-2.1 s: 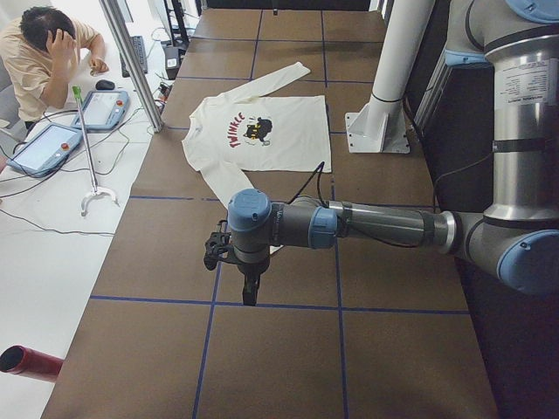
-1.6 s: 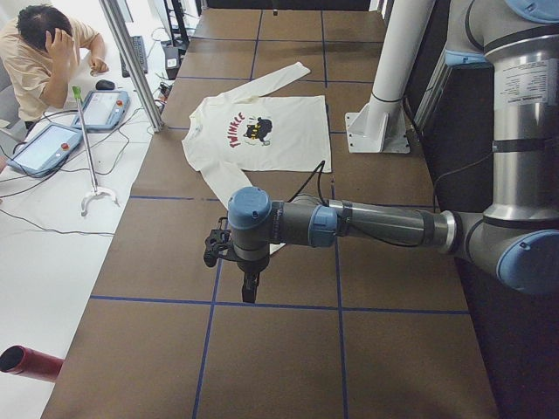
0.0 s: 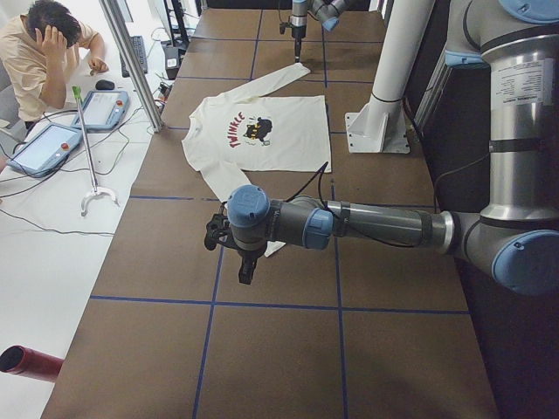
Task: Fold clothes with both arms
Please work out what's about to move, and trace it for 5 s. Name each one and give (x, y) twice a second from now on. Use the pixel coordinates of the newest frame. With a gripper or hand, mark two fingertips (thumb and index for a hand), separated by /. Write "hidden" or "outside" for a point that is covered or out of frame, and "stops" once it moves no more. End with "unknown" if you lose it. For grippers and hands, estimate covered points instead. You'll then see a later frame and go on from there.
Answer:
hand on the left: (66, 42)/(62, 32) (66, 41)/(61, 33) (65, 40)/(59, 33) (64, 39)/(58, 33) (63, 34)/(57, 27) (62, 28)/(56, 20) (62, 24)/(56, 15) stops
robot's left gripper: (249, 277)/(258, 248) (250, 280)/(258, 250) (250, 279)/(258, 249) (250, 279)/(258, 249) (250, 279)/(258, 249) (250, 277)/(258, 247) (248, 272)/(257, 243) (248, 265)/(257, 236) (246, 264)/(257, 234) stops
robot's right gripper: (297, 63)/(298, 58) (298, 64)/(299, 59) (298, 64)/(299, 61) (298, 64)/(299, 62) (298, 64)/(298, 64) (296, 60)/(296, 60) (272, 65)/(272, 65) (255, 87)/(255, 87) (253, 132)/(253, 132) (257, 151)/(257, 151) (252, 156)/(255, 153)

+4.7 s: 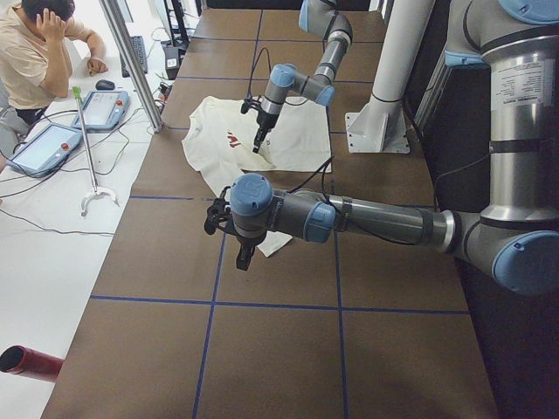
robot's left gripper: (246, 263)/(256, 234) (244, 258)/(256, 229) (247, 244)/(255, 217) (252, 247)/(258, 223) (250, 257)/(255, 236) (259, 258)/(263, 239) (264, 260)/(268, 243) (267, 257)/(270, 246) (265, 229)/(265, 229) (251, 177)/(251, 177) (251, 123)/(251, 123)
robot's right gripper: (255, 153)/(255, 153) (249, 155)/(254, 149) (242, 121)/(250, 117) (252, 78)/(257, 75) (257, 66)/(261, 62) (257, 65)/(261, 62) (257, 65)/(261, 61) (258, 65)/(261, 61) (258, 65)/(261, 61) (259, 64)/(262, 60) (261, 61)/(266, 56)

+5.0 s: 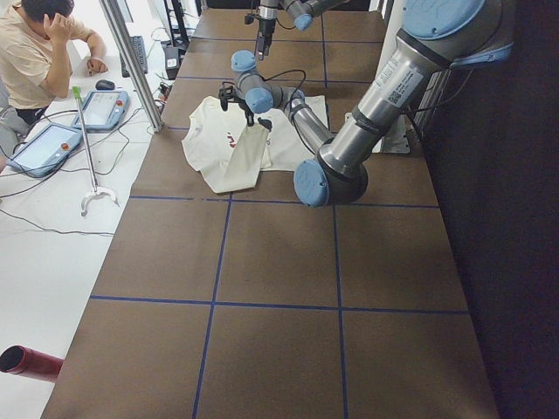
robot's left gripper: (251, 126)/(251, 125) (263, 96)/(263, 95) (271, 92)/(271, 92) (267, 92)/(267, 92) (264, 91)/(263, 88) (267, 93)/(265, 85) (271, 112)/(269, 103) (279, 127)/(277, 114) (280, 129)/(277, 115) stops
robot's right gripper: (261, 61)/(266, 57) (263, 59)/(268, 55) (266, 56)/(270, 52) (272, 50)/(276, 45) (273, 49)/(277, 44) (277, 59)/(282, 54) (299, 83)/(304, 79) (318, 96)/(323, 91) (321, 100)/(325, 96) stops

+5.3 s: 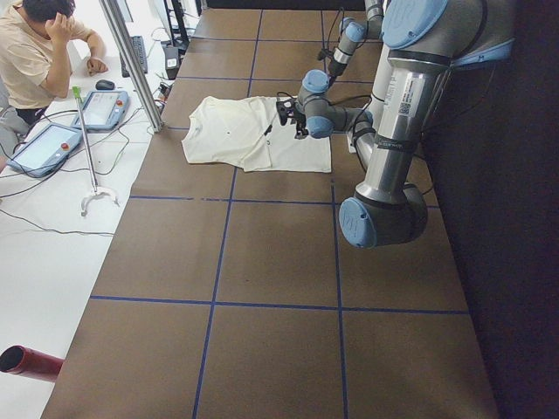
cream long-sleeved shirt: (258, 133) (258, 133) (258, 133) (258, 133) (258, 133) (260, 130) (258, 129) (249, 131) (242, 132) (235, 132) (231, 133)
robot's left gripper: (296, 137)/(292, 124) (328, 158)/(322, 147) (333, 172)/(328, 162) (333, 174)/(328, 166) (331, 170)/(330, 170) (332, 162)/(332, 162) (332, 142)/(332, 142) (296, 135)/(296, 135) (265, 134)/(265, 134) (239, 146)/(239, 146) (217, 160)/(217, 160)
robot's right gripper: (322, 95)/(323, 95) (323, 95)/(323, 95) (323, 95)/(323, 95) (322, 95)/(323, 95) (322, 95)/(322, 94) (322, 92)/(322, 92) (318, 80)/(318, 80) (297, 78)/(297, 78) (269, 82)/(269, 82) (243, 82)/(243, 82) (224, 89)/(224, 89)

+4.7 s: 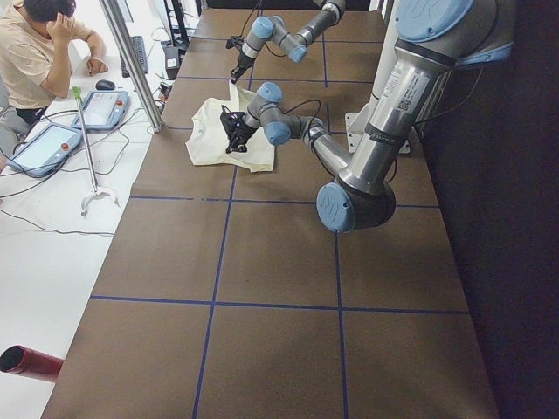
cream long-sleeved shirt: (232, 133) (230, 133) (229, 134) (227, 134) (227, 135) (226, 135) (226, 135) (228, 134) (231, 133) (261, 124) (297, 113)
robot's left gripper: (229, 152)/(229, 151) (211, 162)/(211, 162) (205, 166)/(205, 165) (205, 167)/(205, 166) (204, 171)/(203, 164) (208, 170)/(207, 163) (209, 170)/(208, 163) (209, 169)/(208, 162) (210, 168)/(208, 161) (218, 152)/(217, 144) (240, 136)/(238, 125)
robot's right gripper: (234, 83)/(235, 83) (221, 93)/(221, 93) (218, 94)/(218, 94) (217, 94)/(217, 94) (218, 94)/(222, 91) (246, 93)/(251, 89) (257, 97)/(264, 93) (261, 100)/(265, 97) (270, 97)/(270, 97) (311, 85)/(311, 85) (351, 88)/(351, 86)

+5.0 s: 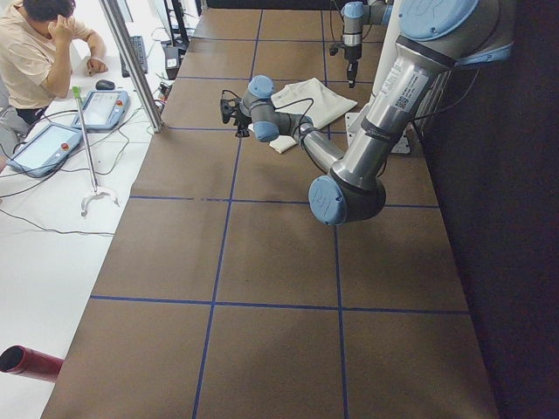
cream long-sleeved shirt: (297, 113) (297, 113) (297, 113) (297, 113) (297, 113) (286, 118) (267, 127) (252, 135) stops
hand on the left: (73, 25)/(68, 18) (73, 25)/(68, 18) (73, 26)/(68, 18) (73, 26)/(68, 18) (73, 26)/(67, 18) (73, 26)/(67, 19) (74, 26)/(74, 21) (75, 26)/(79, 22) (68, 26)/(69, 20) (61, 25)/(59, 18) (57, 24)/(52, 17)
robot's left gripper: (237, 137)/(236, 126) (275, 137)/(272, 128) (285, 149)/(282, 142) (284, 154)/(281, 147) (280, 151)/(280, 151) (256, 149)/(256, 148) (208, 140)/(208, 139) (213, 130)/(212, 125) (229, 132)/(227, 120) stops
robot's right gripper: (351, 88)/(352, 87) (317, 78)/(324, 75) (299, 76)/(307, 73) (298, 78)/(306, 75) (298, 79)/(306, 76) (297, 79)/(306, 76) (296, 79)/(304, 77) (298, 86)/(306, 84) (299, 106)/(306, 102) (299, 114)/(306, 110) (299, 116)/(305, 112)

